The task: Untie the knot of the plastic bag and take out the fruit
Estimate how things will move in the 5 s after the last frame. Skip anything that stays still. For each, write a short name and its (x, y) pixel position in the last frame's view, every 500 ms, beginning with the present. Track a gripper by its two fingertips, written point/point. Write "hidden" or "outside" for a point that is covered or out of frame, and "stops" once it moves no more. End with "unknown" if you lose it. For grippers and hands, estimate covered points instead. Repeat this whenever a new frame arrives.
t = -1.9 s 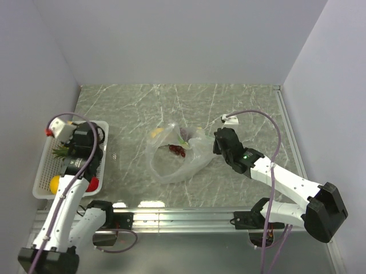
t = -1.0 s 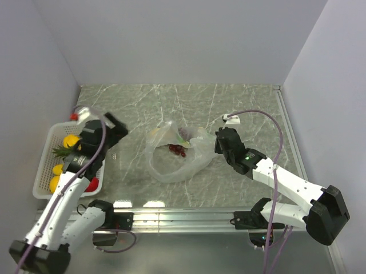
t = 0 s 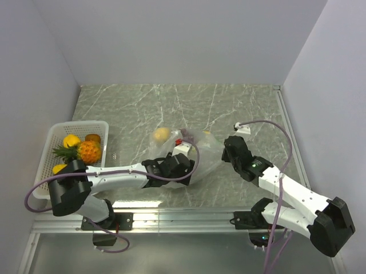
translucent plastic bag: (185, 156) (186, 156) (186, 155) (187, 153) (188, 153) (187, 152) (183, 153) (182, 152) (181, 147) (181, 147) (182, 144)
robot's left gripper: (175, 170)/(189, 176) (174, 170)/(189, 177) (174, 171)/(188, 179) (174, 171)/(187, 180) (173, 175)/(185, 184) (168, 164)/(184, 171) (164, 154)/(182, 156) (171, 142)/(184, 138) (185, 121)/(197, 116) (185, 124)/(198, 121) (181, 123)/(193, 119)
robot's right gripper: (225, 149)/(225, 149) (210, 136)/(223, 133) (186, 149)/(195, 139) (183, 151)/(183, 150) (183, 98)/(183, 98) (195, 122)/(206, 119) (204, 151)/(215, 150) (200, 159)/(211, 158) (195, 167)/(205, 164) (186, 143)/(200, 137) (181, 138)/(189, 136)

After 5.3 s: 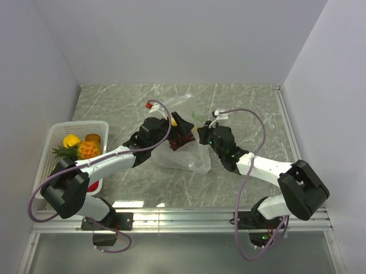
bunch of red grapes: (181, 139) (183, 139) hidden (181, 139) (181, 139) (181, 130) (189, 130) (190, 126) (180, 94) (119, 98) hidden
yellow pear: (173, 122) hidden hidden hidden (175, 128) (178, 133) hidden (181, 135) (176, 130) (177, 128) (180, 128)
robot's left gripper: (179, 128)/(193, 125) (182, 134)/(199, 134) (176, 140)/(193, 138) (179, 139)/(182, 139) (179, 143)/(181, 144) (179, 128)/(182, 129) (186, 126)/(188, 126) (186, 131)/(188, 132) (181, 94)/(183, 95) (118, 89)/(120, 88) (70, 148)/(72, 146)
robot's right gripper: (198, 129)/(198, 129) (203, 130)/(203, 130) (206, 130)/(206, 130) (206, 130)/(206, 130) (207, 128)/(207, 128) (202, 136)/(202, 136) (205, 142)/(205, 142) (207, 137)/(207, 137) (209, 141)/(209, 141) (212, 140)/(212, 140) (214, 139)/(214, 139)

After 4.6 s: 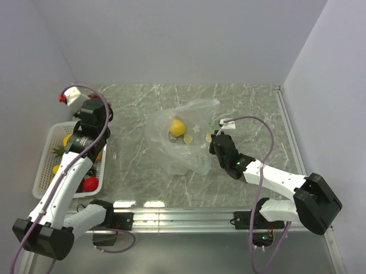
translucent plastic bag: (182, 136) (184, 136) (189, 138) (188, 141) (194, 142) (196, 142) (197, 142) (194, 140) (192, 143) (192, 144) (191, 146)
bunch of red grapes: (98, 104) hidden hidden (69, 171) (73, 174) stops
yellow pear: (177, 128) (181, 128) (195, 133) (195, 134) (198, 132) (199, 128) (201, 125) hidden (192, 133) (193, 143) (193, 129)
robot's left gripper: (96, 107)/(99, 105) (65, 155)/(74, 145) (84, 136)/(101, 123) (166, 126)/(181, 128) (188, 135)/(203, 137) (189, 134)/(207, 136) (190, 131)/(207, 130) (187, 133)/(199, 132) (185, 141)/(196, 144) (188, 152)/(199, 159) (181, 129)/(194, 134)
robot's right gripper: (213, 139)/(213, 139) (215, 137)/(215, 137) (217, 126)/(217, 126) (216, 128)/(216, 128) (217, 137)/(217, 137) (213, 146)/(213, 146) (208, 150)/(208, 150) (212, 150)/(212, 150) (223, 138)/(223, 138) (218, 128)/(218, 128) (219, 142)/(219, 142)

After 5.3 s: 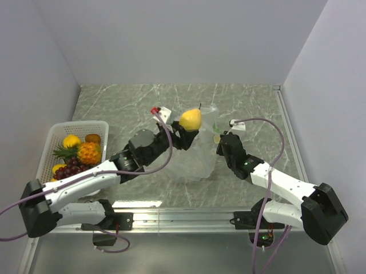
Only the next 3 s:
translucent plastic bag: (190, 145) (194, 136) (213, 129) (233, 121) (248, 121) (265, 131) (273, 136)
yellow pear: (190, 119) (111, 103) hidden hidden (79, 155) stops
robot's left gripper: (185, 123)/(197, 130) (109, 116)/(122, 108) (71, 156)/(81, 144) (69, 156)/(85, 139) (39, 145)/(58, 125) (13, 177)/(32, 156) (5, 186)/(22, 165)
robot's right gripper: (220, 141)/(220, 141) (229, 128)/(229, 128) (248, 119)/(248, 119) (265, 119)/(265, 119) (272, 121)/(287, 134) (282, 135)/(300, 143) (274, 137)/(293, 143)

